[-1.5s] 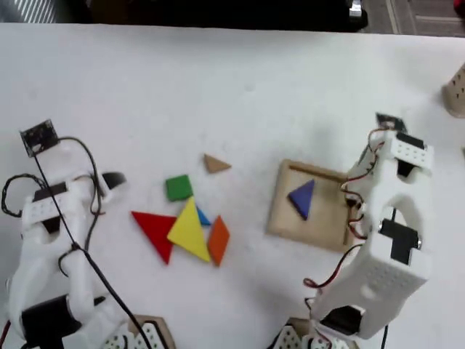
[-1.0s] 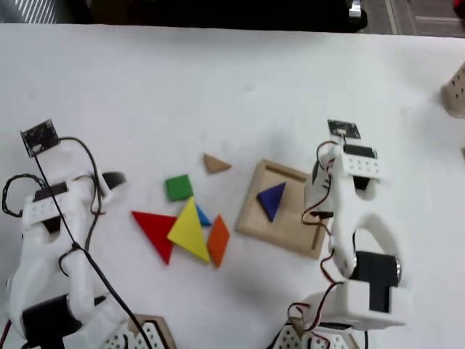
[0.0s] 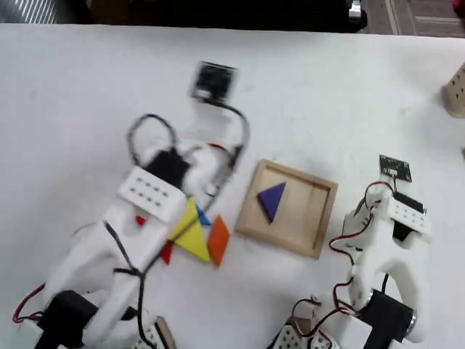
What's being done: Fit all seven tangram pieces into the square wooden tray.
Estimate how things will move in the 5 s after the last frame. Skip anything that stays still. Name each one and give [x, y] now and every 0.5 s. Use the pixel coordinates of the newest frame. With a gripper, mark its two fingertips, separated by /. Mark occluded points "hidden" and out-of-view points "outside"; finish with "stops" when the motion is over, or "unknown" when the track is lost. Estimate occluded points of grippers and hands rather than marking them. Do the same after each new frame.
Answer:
square wooden tray: [288, 208] [288, 208] [288, 208] [287, 207] [284, 205] [281, 204] stops
purple triangle: [272, 200] hidden hidden hidden hidden hidden hidden hidden [267, 182] stops
left gripper: [202, 178]/[222, 182] [223, 189]/[239, 193] [244, 199]/[257, 205] [257, 205]/[267, 211] [256, 204]/[266, 210] [255, 202]/[266, 208] [263, 206]/[273, 213] [260, 196]/[270, 202] [254, 185]/[265, 191] [255, 180]/[266, 185] [257, 181]/[268, 186]

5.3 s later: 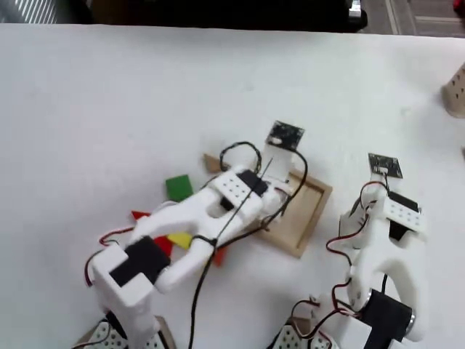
square wooden tray: [280, 203] [280, 203] [280, 203] [280, 203] [280, 203] [280, 203] [280, 203] [280, 203] [282, 206] [293, 221] [299, 229]
purple triangle: hidden hidden hidden [269, 173] [269, 173] [269, 173] [269, 173] [269, 173] [267, 178] [270, 196] [273, 207]
left gripper: [259, 198]/[270, 204] [258, 188]/[269, 193] [262, 180]/[272, 185] [241, 172]/[253, 177] [177, 179]/[191, 183] [110, 194]/[125, 195] [82, 202]/[96, 200] stops
right gripper: [342, 230]/[353, 233] [342, 230]/[353, 233] [342, 230]/[353, 233] [341, 229]/[352, 233] [340, 229]/[351, 233] [325, 216]/[336, 218] [298, 210]/[308, 209] [268, 225]/[279, 221] [280, 238]/[290, 234] [317, 239]/[327, 237] [310, 216]/[321, 213]

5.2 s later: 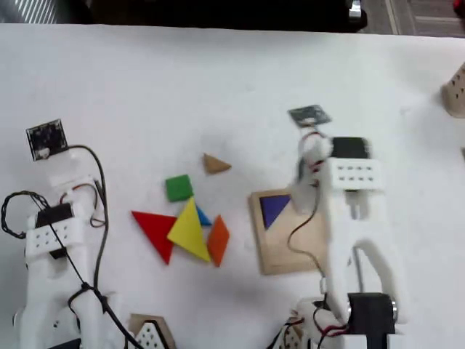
orange parallelogram: [218, 241] [218, 241] [218, 241] [218, 241] [218, 241] [219, 241] [219, 241] [222, 242] [257, 231] [293, 220] [307, 220]
right gripper: [296, 202]/[307, 199] [242, 231]/[257, 223] [213, 254]/[236, 237] [204, 257]/[230, 238] [206, 251]/[235, 236] [208, 252]/[235, 235] [204, 259]/[228, 240] [210, 249]/[228, 236] [249, 242]/[266, 228] [288, 235]/[303, 220] [296, 226]/[315, 220]

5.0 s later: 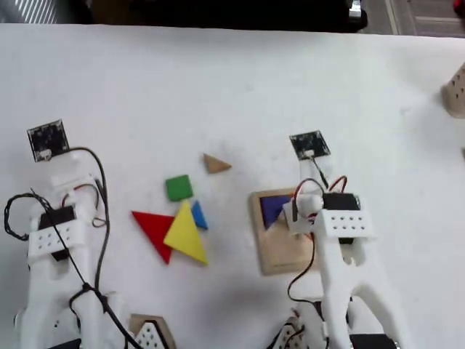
orange parallelogram: [307, 220] [302, 229] [301, 233] [300, 236] [300, 237] [300, 237] [300, 236] hidden hidden hidden [302, 202]
left gripper: [84, 204]/[98, 201] [84, 204]/[98, 201] [105, 204]/[119, 204] [131, 205]/[146, 207] [192, 219]/[204, 224] [262, 235]/[271, 243] [283, 246]/[291, 254] [298, 236]/[305, 245] [301, 228]/[308, 237] [295, 213]/[303, 221] [293, 205]/[301, 213]
right gripper: [296, 226]/[315, 220] [296, 239]/[313, 224] [319, 240]/[339, 231] [348, 237]/[371, 239] [358, 244]/[378, 249] [363, 254]/[378, 260] stops

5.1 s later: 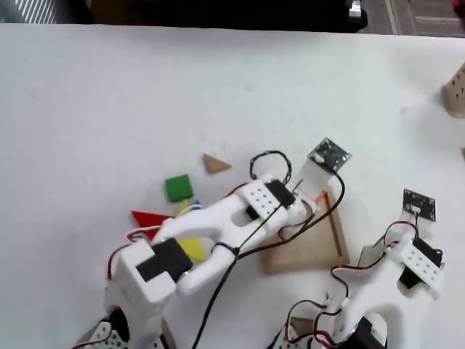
square wooden tray: [298, 228] [298, 228] [298, 228] [298, 228] [298, 228] [296, 227] [293, 223] [293, 217] [294, 213] stops
purple triangle: hidden [272, 205] [272, 205] [272, 205] [272, 205] [270, 205] [268, 201] [270, 193] [272, 188] stops
orange parallelogram: [302, 202] [302, 201] [302, 201] [302, 201] [302, 201] [300, 201] [298, 198] [301, 192] [302, 188] stops
left gripper: [292, 204]/[300, 212] [253, 201]/[264, 209] [147, 185]/[162, 188] [105, 188]/[120, 187] [105, 188]/[120, 187] [105, 188]/[120, 187] [104, 189]/[119, 188] [101, 189]/[116, 188] [94, 189]/[109, 186] [81, 188]/[96, 184] [68, 186]/[82, 181]
right gripper: [363, 256]/[376, 262] [358, 254]/[371, 260] [354, 237]/[375, 244] [339, 212]/[361, 222] [329, 209]/[347, 214] [321, 206]/[333, 207] [319, 202]/[331, 204] [318, 197]/[329, 198] [302, 191]/[315, 190] [267, 183]/[282, 180] [231, 176]/[249, 169]

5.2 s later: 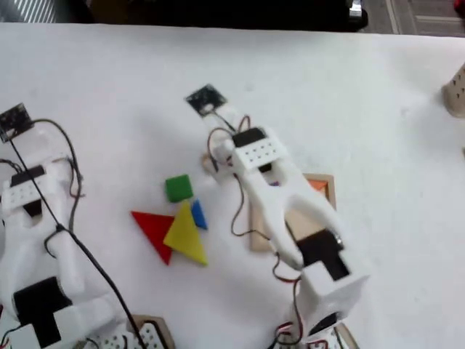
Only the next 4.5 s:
small tan triangle: [215, 164] hidden hidden hidden hidden hidden [288, 220] stops
left gripper: [62, 185]/[77, 180] [63, 186]/[78, 180] [63, 186]/[78, 180] [63, 186]/[78, 180] [63, 185]/[78, 179] [63, 184]/[78, 178] [63, 184]/[78, 178] [75, 182]/[90, 177] [143, 187]/[158, 187] [232, 219]/[244, 226]
right gripper: [217, 173]/[235, 164] [204, 168]/[227, 160] [202, 167]/[224, 157] [220, 179]/[239, 169] [247, 198]/[265, 189] [274, 217]/[291, 209] [272, 209]/[294, 214] [298, 212]/[319, 220] [334, 230]/[356, 236] [349, 240]/[372, 244]

